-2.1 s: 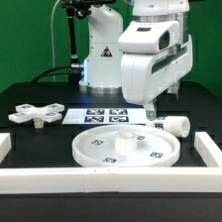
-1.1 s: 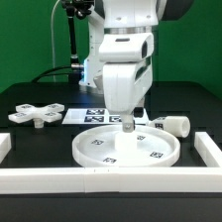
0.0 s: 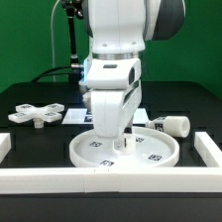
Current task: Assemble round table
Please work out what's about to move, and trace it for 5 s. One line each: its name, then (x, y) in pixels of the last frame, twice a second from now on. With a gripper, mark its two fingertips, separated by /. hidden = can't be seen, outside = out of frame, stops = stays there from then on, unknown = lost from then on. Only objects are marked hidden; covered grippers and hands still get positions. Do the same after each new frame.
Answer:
white round tabletop: (124, 149) (131, 151) (138, 152) (145, 152) stops
gripper: (121, 147)/(126, 138) (121, 147)/(126, 138) (132, 150)/(136, 141) (144, 151)/(147, 142) (142, 151)/(147, 137) (140, 119)/(155, 109) (180, 107)/(199, 100) (181, 105)/(203, 99) (170, 105)/(193, 101) (164, 108)/(187, 104) (159, 113)/(182, 108)

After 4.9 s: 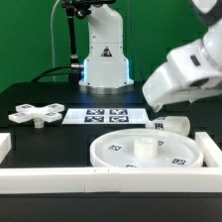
white round tabletop: (146, 152) (146, 152) (146, 152) (146, 152) (143, 151) stops
white cylindrical table leg: (169, 126) (169, 126) (169, 126) (169, 126) (169, 125) (169, 123) (166, 99) (165, 92) (166, 88) (164, 87) (157, 89)
gripper: (160, 108)/(183, 104) (162, 121)/(184, 115) (163, 127)/(185, 121) (163, 129)/(185, 123) (168, 128)/(181, 124) (167, 126)/(181, 122) (161, 93)/(176, 89) (164, 97)/(179, 93) (159, 84)/(177, 81) (158, 86)/(178, 82) (155, 86)/(176, 83)

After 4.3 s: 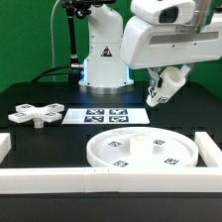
white cylindrical table leg: (167, 86) (160, 88) (153, 90) (145, 93) (141, 100) (138, 106) (145, 108) (148, 111) (148, 110) (148, 113) (145, 117)
gripper: (159, 86)/(177, 83) (157, 85)/(177, 82) (138, 88)/(159, 87) (135, 89)/(156, 87) (131, 94)/(153, 94) (126, 98)/(148, 99) (134, 100)/(156, 100) (137, 103)/(158, 101) (137, 103)/(158, 102) (137, 105)/(158, 104) (134, 110)/(156, 108)

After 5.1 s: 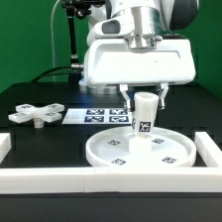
white cylindrical table leg: (144, 118) (143, 121) (141, 122) (140, 122) (138, 122) (139, 122) (139, 122) (139, 122) (138, 122) (138, 122) (140, 122)
gripper: (134, 111)/(155, 110) (132, 114)/(153, 113) (126, 112)/(160, 112) (125, 93)/(161, 92) (124, 99)/(159, 97) (127, 102)/(161, 97) (125, 103)/(158, 96) (123, 109)/(156, 102) (121, 116)/(154, 109) (128, 115)/(148, 111) (128, 114)/(151, 111)

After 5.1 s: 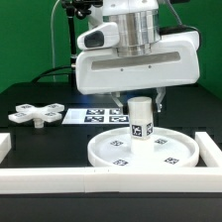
white cylindrical table leg: (141, 122) (144, 123) (145, 123) stops
gripper: (129, 114)/(152, 112) (133, 114)/(154, 114) (135, 113)/(152, 116) (143, 113)/(147, 118) (146, 112)/(147, 119) (144, 110)/(157, 117) (132, 111)/(163, 113) (130, 112)/(167, 108) (129, 115)/(166, 108) (134, 117)/(162, 108) (137, 118)/(155, 108)

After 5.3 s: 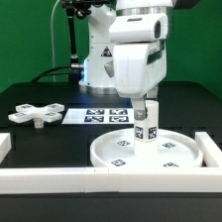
gripper: (142, 118)/(150, 109) (149, 120)/(142, 110) (151, 120)/(138, 113) (148, 120)/(139, 114) (141, 120)/(142, 113) (139, 120)/(149, 114) (133, 119)/(151, 115) (135, 118)/(158, 116) (135, 117)/(159, 117) (139, 116)/(158, 118) (145, 115)/(157, 118)

